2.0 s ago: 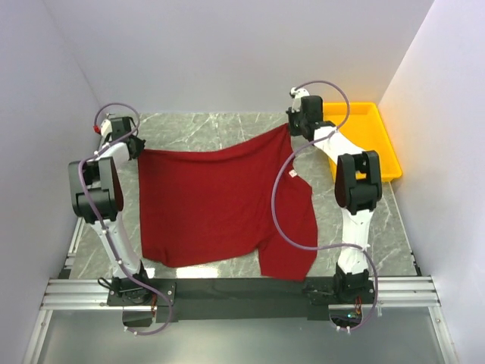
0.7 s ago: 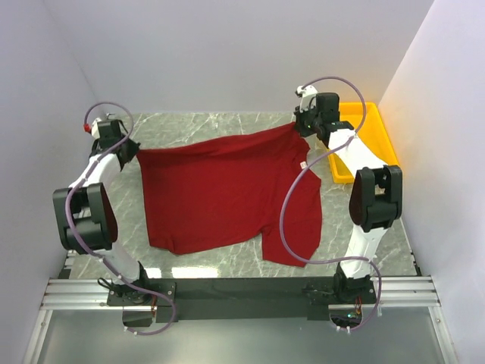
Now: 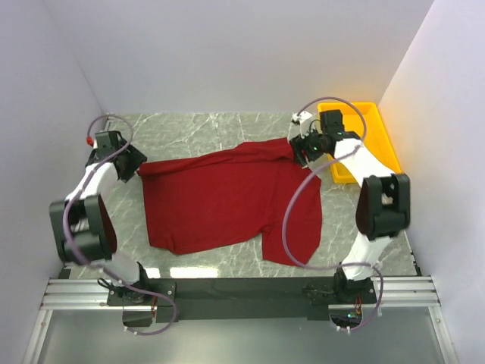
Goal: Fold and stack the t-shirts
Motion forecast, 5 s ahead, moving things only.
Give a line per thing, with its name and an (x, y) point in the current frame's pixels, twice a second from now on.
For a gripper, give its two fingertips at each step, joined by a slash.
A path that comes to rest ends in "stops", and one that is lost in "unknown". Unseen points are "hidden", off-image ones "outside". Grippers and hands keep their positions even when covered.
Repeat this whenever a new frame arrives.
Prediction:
red t-shirt: (233, 201) (233, 201) (233, 201) (233, 201) (233, 201) (239, 206) (242, 209) stops
robot's left gripper: (134, 172)/(145, 160) (149, 220)/(159, 205) (148, 236)/(158, 223) (154, 243)/(162, 234) (160, 240)/(160, 240) (158, 243)/(158, 243) (145, 218)/(162, 203) (139, 190)/(148, 176) (143, 191)/(149, 180) (147, 181)/(147, 181) (148, 180)/(148, 180)
robot's right gripper: (295, 161)/(306, 153) (306, 210)/(316, 203) (314, 216)/(326, 211) (315, 218)/(326, 215) (318, 219)/(318, 219) (333, 224)/(333, 224) (324, 202)/(334, 194) (310, 164)/(318, 157) (308, 155)/(316, 149) (305, 155)/(313, 150) (294, 152)/(302, 150)

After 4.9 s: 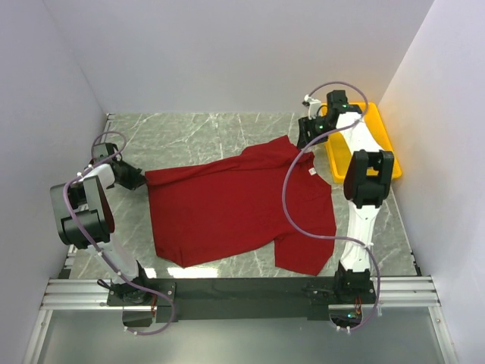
red t-shirt: (242, 209) (242, 209) (242, 209) (242, 209) (241, 204) (239, 196) (236, 183) (233, 146) (225, 100) (215, 106) (217, 173)
robot's left gripper: (148, 180)/(148, 180) (148, 178)/(148, 178) (149, 178)/(149, 178) (149, 176)/(149, 176) (145, 168)/(145, 168) (138, 150)/(138, 150) (128, 144)/(128, 144) (113, 113)/(113, 113) (57, 41)/(57, 41) (4, 39)/(4, 39) (89, 114)/(89, 114)
robot's right gripper: (297, 148)/(305, 146) (294, 151)/(302, 150) (294, 152)/(299, 151) (295, 154)/(295, 154) (300, 138)/(300, 138) (301, 118)/(301, 118) (306, 103)/(306, 103) (315, 82)/(315, 82) (373, 9)/(373, 9) outside (317, 89)/(317, 89)

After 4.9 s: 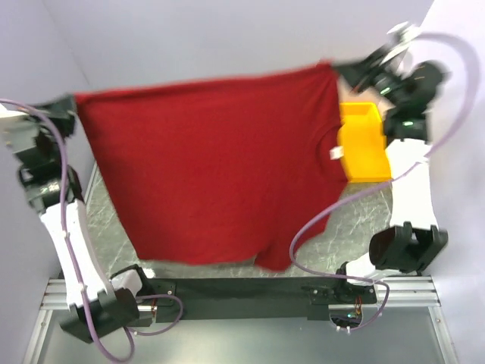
red t-shirt: (214, 166) (226, 198) (228, 193) stops
robot's left gripper: (70, 96)/(70, 96) (130, 151)/(130, 151) (134, 145)/(134, 145) (135, 139)/(135, 139) (138, 139)/(138, 139) (139, 139)/(139, 139) (141, 138)/(141, 138) (140, 136)/(140, 136) (141, 137)/(141, 137) (142, 135)/(142, 135) (140, 143)/(140, 143)
robot's right gripper: (332, 66)/(332, 66) (293, 124)/(293, 124) (291, 116)/(291, 116) (292, 117)/(292, 117) (290, 118)/(290, 118) (295, 117)/(295, 117) (289, 120)/(289, 120) (290, 129)/(290, 129) (291, 121)/(291, 121) (290, 119)/(290, 119) (295, 125)/(295, 125)

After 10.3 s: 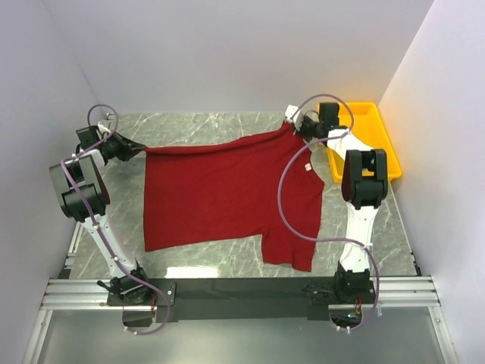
robot's left gripper: (145, 146)/(145, 146) (149, 154)/(149, 154) (149, 155)/(149, 155) (150, 155)/(150, 155) (150, 153)/(150, 153) (149, 158)/(149, 158) (149, 162)/(149, 162) stops
robot's right gripper: (294, 132)/(294, 131) (292, 105)/(299, 98) (285, 123)/(298, 120) (291, 129)/(296, 129) (296, 140)/(296, 140) (302, 153)/(302, 153) (306, 156)/(312, 152) (293, 152)/(300, 153) (291, 152)/(296, 153) (294, 156)/(300, 157) (292, 155)/(292, 155)

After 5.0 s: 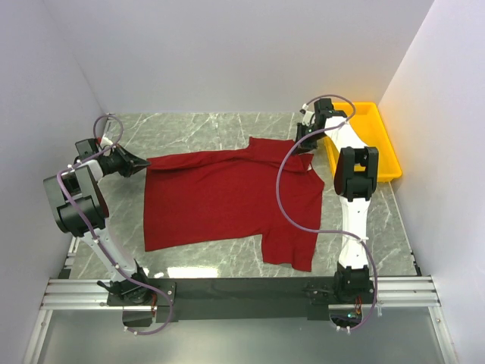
red t-shirt: (234, 201) (234, 190) (232, 174) (229, 158) (227, 156) (228, 171) (232, 199) stops
robot's left gripper: (150, 163)/(150, 163) (141, 144)/(141, 144) (133, 128)/(133, 128) (93, 85)/(93, 85) (49, 44)/(49, 44) (97, 102)/(97, 102) (142, 158)/(142, 158) (144, 147)/(144, 147) (144, 141)/(144, 141) stops
robot's right gripper: (291, 154)/(291, 154) (297, 110)/(297, 110) (300, 95)/(300, 95) (334, 62)/(334, 62) (373, 53)/(373, 53) (332, 75)/(332, 75) (287, 127)/(287, 127) (285, 117)/(285, 117) (286, 120)/(286, 120) (285, 132)/(285, 132) (285, 121)/(285, 121)

